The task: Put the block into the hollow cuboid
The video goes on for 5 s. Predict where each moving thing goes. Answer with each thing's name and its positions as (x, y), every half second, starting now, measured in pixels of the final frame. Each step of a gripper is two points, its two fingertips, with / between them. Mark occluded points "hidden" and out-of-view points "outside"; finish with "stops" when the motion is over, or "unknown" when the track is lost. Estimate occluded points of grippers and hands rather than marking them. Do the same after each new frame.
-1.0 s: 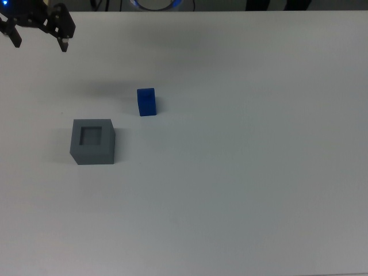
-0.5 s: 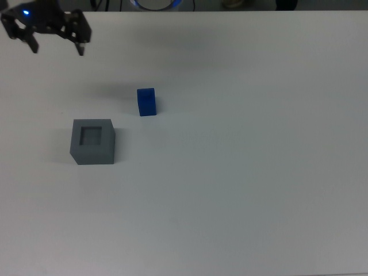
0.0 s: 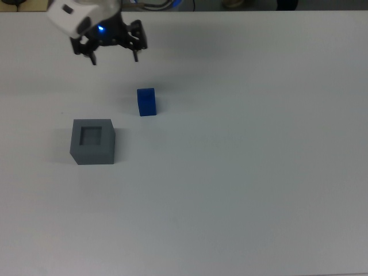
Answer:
blue block: (147, 102) (147, 102) (145, 102) (140, 102) (114, 101) (81, 122) (81, 132) (83, 126) (85, 123) stops
gripper: (96, 62)/(134, 58) (123, 75)/(157, 69) (126, 96)/(157, 91) (135, 99)/(152, 95) (104, 93)/(124, 92) (72, 113)/(92, 114) (73, 122)/(93, 123) (75, 116)/(95, 117) (76, 113)/(96, 113) (75, 115)/(96, 116) (77, 116)/(97, 117)

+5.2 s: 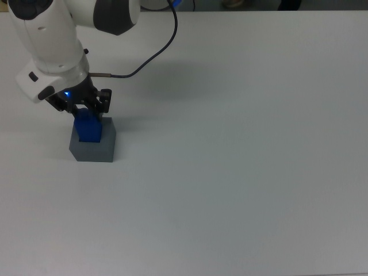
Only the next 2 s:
gripper: (80, 117)/(99, 117) (73, 116)/(103, 117) (64, 87)/(105, 88) (64, 69)/(105, 68) (65, 69)/(106, 68)

